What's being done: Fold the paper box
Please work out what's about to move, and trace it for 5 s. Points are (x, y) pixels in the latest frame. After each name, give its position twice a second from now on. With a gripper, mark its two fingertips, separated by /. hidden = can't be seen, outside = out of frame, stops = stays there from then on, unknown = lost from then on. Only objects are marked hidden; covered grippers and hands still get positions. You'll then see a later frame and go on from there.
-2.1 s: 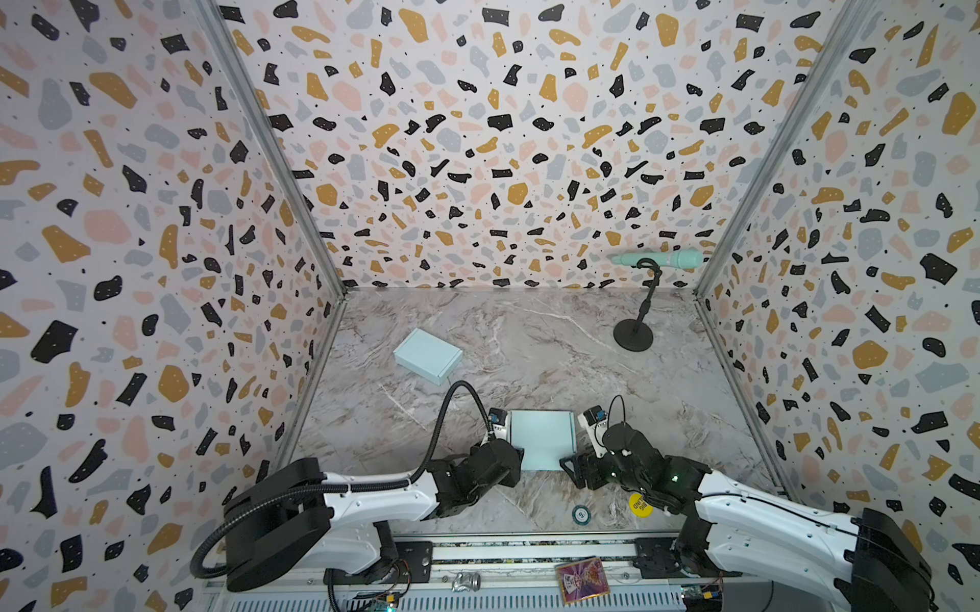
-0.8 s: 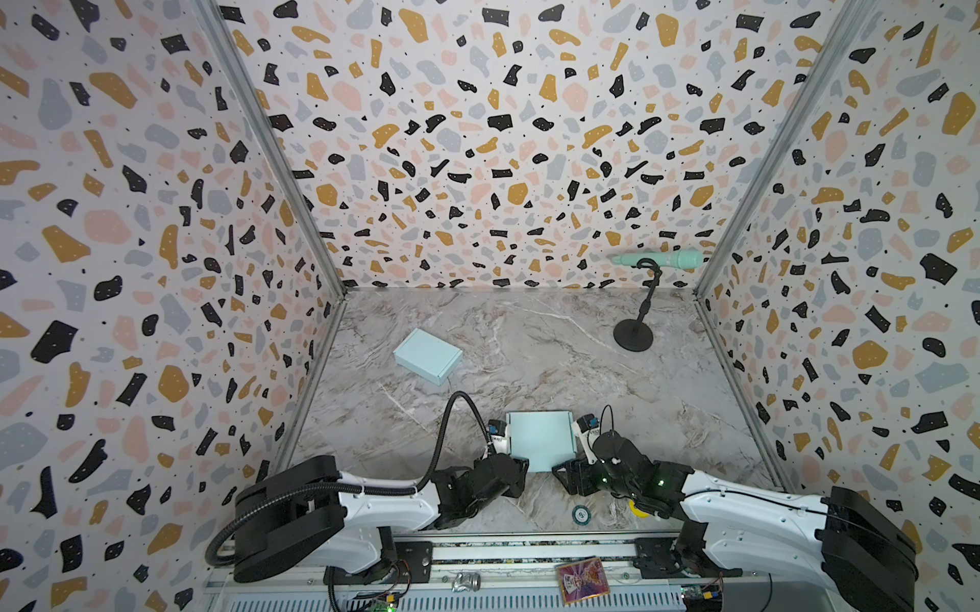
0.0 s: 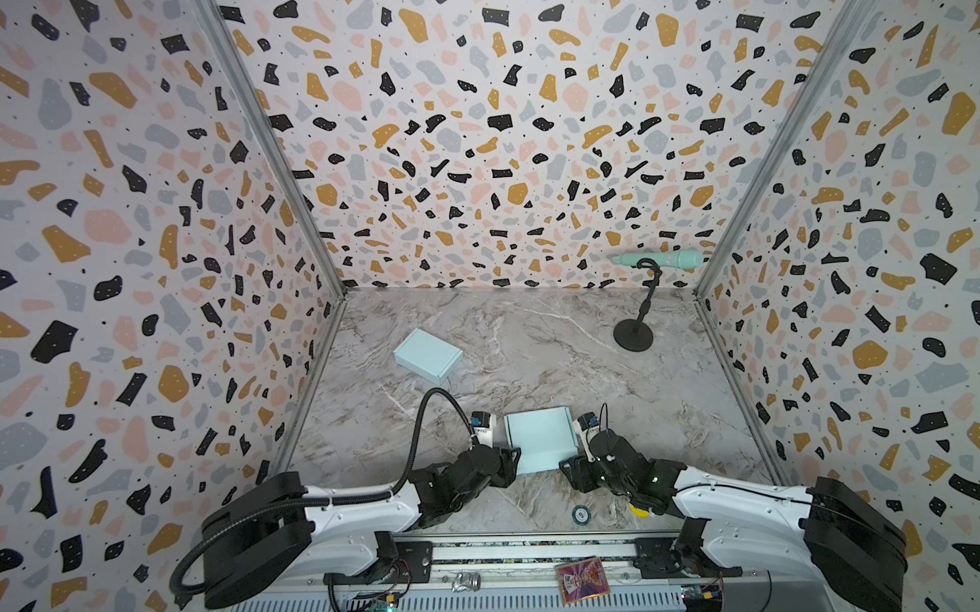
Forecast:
robot's left gripper: (500, 449)/(520, 451) (487, 408)/(511, 409) (502, 404)/(525, 409) (500, 408)/(521, 412) (493, 412)/(515, 416) (506, 416)/(522, 419) (508, 431)/(524, 434) (504, 437)/(521, 439) (500, 413)/(524, 416) (517, 410)/(536, 412) (521, 403)/(538, 405)
robot's right gripper: (560, 463)/(578, 458) (559, 459)/(577, 454) (554, 450)/(571, 444) (557, 436)/(578, 429) (568, 443)/(582, 437) (559, 468)/(564, 466) (543, 464)/(547, 462) (541, 462)/(545, 460) (581, 437)/(585, 437) (573, 423)/(575, 423) (555, 425)/(558, 425)

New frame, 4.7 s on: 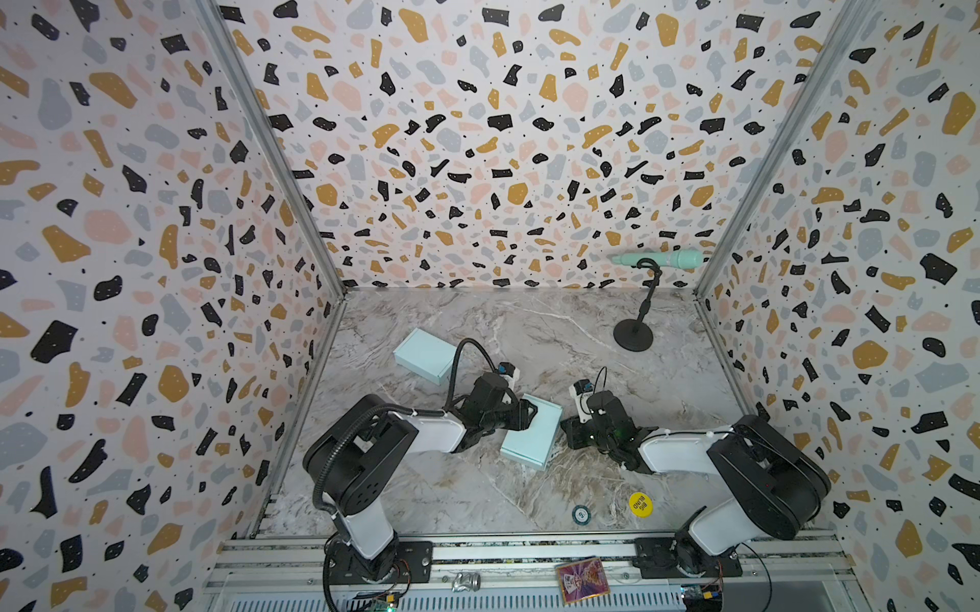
mint paper box with side flaps: (533, 431) (525, 428) (526, 428) (528, 427) (527, 420) (527, 396) (527, 372) (525, 360) stops
robot's left gripper: (521, 409)/(538, 411) (522, 402)/(541, 404) (492, 383)/(522, 387) (494, 445)/(521, 448) (503, 447)/(525, 445) (500, 421)/(520, 419) (502, 375)/(519, 371) (499, 359)/(517, 355) (495, 353)/(525, 349) (432, 373)/(462, 364) (433, 379)/(461, 369)
robot's right gripper: (561, 423)/(563, 422) (556, 429)/(559, 428) (562, 415)/(584, 409) (539, 393)/(564, 379) (536, 412)/(558, 398) (542, 417)/(558, 408) (537, 372)/(553, 368) (531, 363)/(550, 358) (533, 361)/(558, 355) (527, 370)/(555, 357) (534, 366)/(565, 353)

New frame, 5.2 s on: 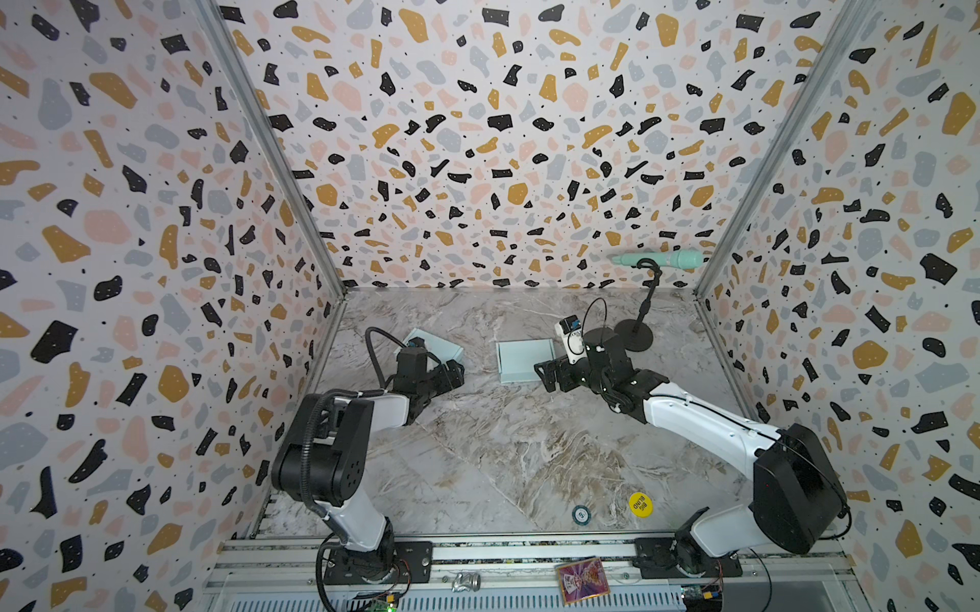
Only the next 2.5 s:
robot's left gripper: (436, 379)/(463, 369) (441, 372)/(468, 361) (398, 380)/(434, 368) (349, 406)/(390, 387) (355, 394)/(397, 381) (361, 389)/(402, 379)
robot's right gripper: (535, 366)/(566, 354) (541, 366)/(572, 354) (612, 373)/(648, 370) (660, 382)/(698, 390) (657, 377)/(695, 384) (653, 373)/(691, 378)

